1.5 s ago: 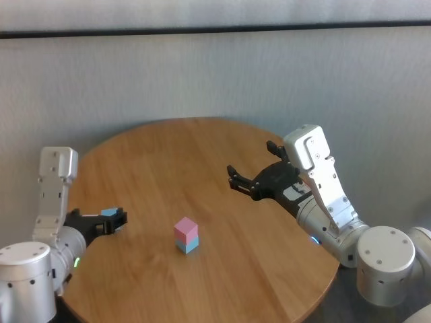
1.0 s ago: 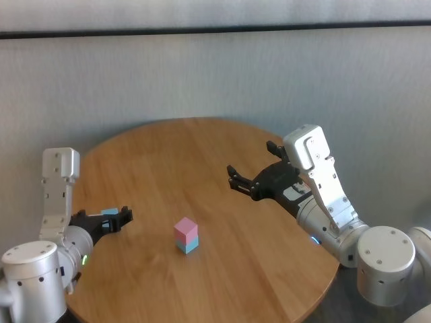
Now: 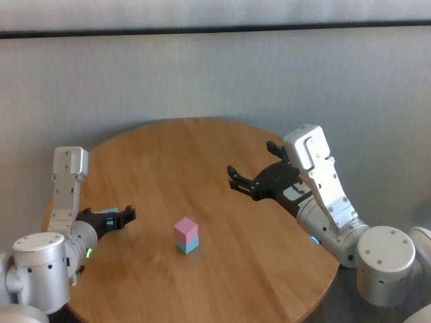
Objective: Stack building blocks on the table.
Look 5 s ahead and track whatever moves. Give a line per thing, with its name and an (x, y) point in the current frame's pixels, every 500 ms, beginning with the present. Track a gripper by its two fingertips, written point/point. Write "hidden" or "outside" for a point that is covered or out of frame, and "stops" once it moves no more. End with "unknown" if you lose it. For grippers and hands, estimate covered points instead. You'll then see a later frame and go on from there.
robot's left gripper: (88, 211)/(127, 210) (87, 212)/(125, 210) (87, 211)/(125, 210) (87, 211)/(124, 210) (87, 210)/(124, 210) (89, 209)/(125, 209) (90, 211)/(126, 213) (89, 213)/(125, 215) (92, 213)/(123, 215) (98, 213)/(117, 214) (99, 207)/(114, 208)

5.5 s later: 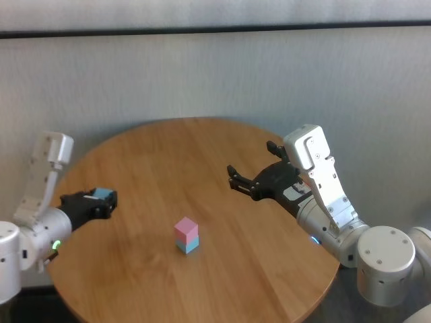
light blue cube: (103, 199) (125, 184) (156, 193) (172, 201) (180, 210) (186, 215) stops
robot's left gripper: (103, 189)/(118, 192) (127, 176)/(140, 181) (158, 180)/(170, 187) (176, 192)/(187, 200) (187, 200)/(197, 209) (188, 204)/(198, 213) stops

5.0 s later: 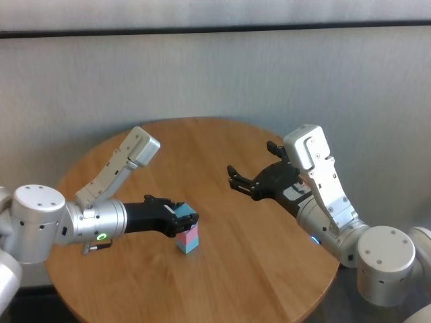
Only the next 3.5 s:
robot's left gripper: (187, 205)/(197, 214) (187, 205)/(197, 214) (186, 206)/(196, 215) (186, 206)/(195, 216) (184, 204)/(197, 218) (181, 197)/(202, 217) (171, 170)/(198, 191) (123, 139)/(157, 153)

